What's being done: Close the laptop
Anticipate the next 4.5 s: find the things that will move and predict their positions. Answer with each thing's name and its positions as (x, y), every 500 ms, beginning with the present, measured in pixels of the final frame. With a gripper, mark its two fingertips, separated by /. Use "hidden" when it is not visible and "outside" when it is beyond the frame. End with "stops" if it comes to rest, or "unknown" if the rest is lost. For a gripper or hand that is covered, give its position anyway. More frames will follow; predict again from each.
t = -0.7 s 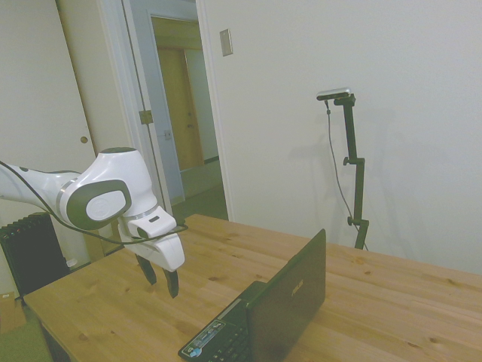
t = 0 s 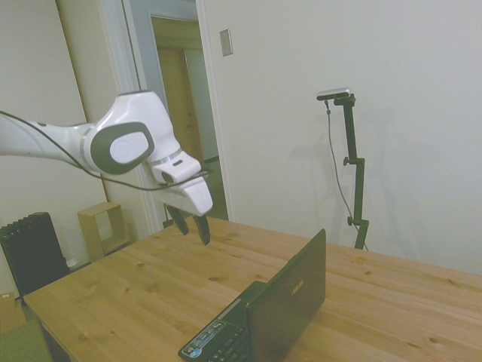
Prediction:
black laptop: (268, 317) (268, 317) (268, 317) (268, 317) (268, 317) (268, 317) (268, 317) (268, 317) (265, 316) (256, 314)
gripper: (207, 239)/(188, 230) (239, 218)/(220, 205) (298, 272)/(270, 243) (382, 291)/(345, 260) (367, 309)/(334, 279) (363, 313)/(332, 283) (353, 304)/(334, 287) (330, 287)/(327, 284) (300, 271)/(300, 271) (279, 279)/(279, 279)

